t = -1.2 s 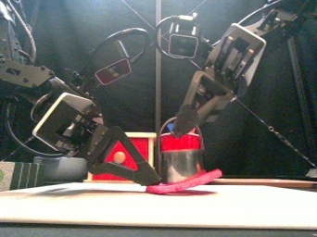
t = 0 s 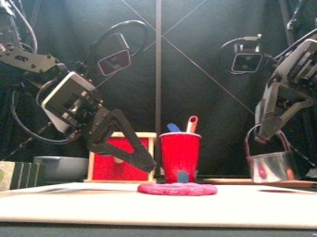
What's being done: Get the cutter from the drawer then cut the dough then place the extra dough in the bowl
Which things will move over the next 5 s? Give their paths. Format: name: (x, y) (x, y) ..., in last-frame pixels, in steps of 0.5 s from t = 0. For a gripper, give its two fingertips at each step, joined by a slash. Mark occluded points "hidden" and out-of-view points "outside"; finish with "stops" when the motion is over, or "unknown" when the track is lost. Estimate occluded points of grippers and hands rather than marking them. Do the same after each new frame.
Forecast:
metal cutter with handle: (270, 155) (271, 160) (271, 164) stops
pink dough ring: (177, 189) (177, 189) (177, 189) (177, 189) (178, 189) (179, 190) (186, 163) (168, 116) (101, 95) (69, 136) hidden
left gripper: (155, 167)/(153, 170) (160, 158)/(158, 161) (166, 155)/(164, 157) (171, 172)/(169, 172) (176, 186)/(173, 185) (177, 186)/(174, 186) (182, 151)/(180, 152) (163, 95)/(161, 98) (99, 82)/(98, 84) (73, 118)/(71, 120) (72, 125)/(68, 130)
right gripper: (259, 139)/(262, 142) (246, 121)/(241, 133) (236, 107)/(224, 128) (237, 112)/(224, 132) (238, 117)/(225, 136) (238, 117)/(225, 136) (238, 117)/(225, 136) (237, 116)/(225, 135) (236, 114)/(223, 134) (231, 106)/(217, 127) (228, 105)/(216, 125)

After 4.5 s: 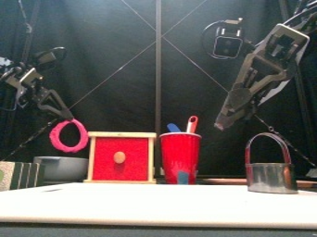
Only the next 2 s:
left gripper: (73, 118)/(71, 120) (72, 125)/(68, 130) (76, 124)/(70, 132) (86, 104)/(83, 114) (91, 68)/(93, 81)
right gripper: (231, 106)/(217, 127) (228, 105)/(216, 125) (224, 104)/(213, 124) (205, 82)/(197, 101) (197, 63)/(192, 81)

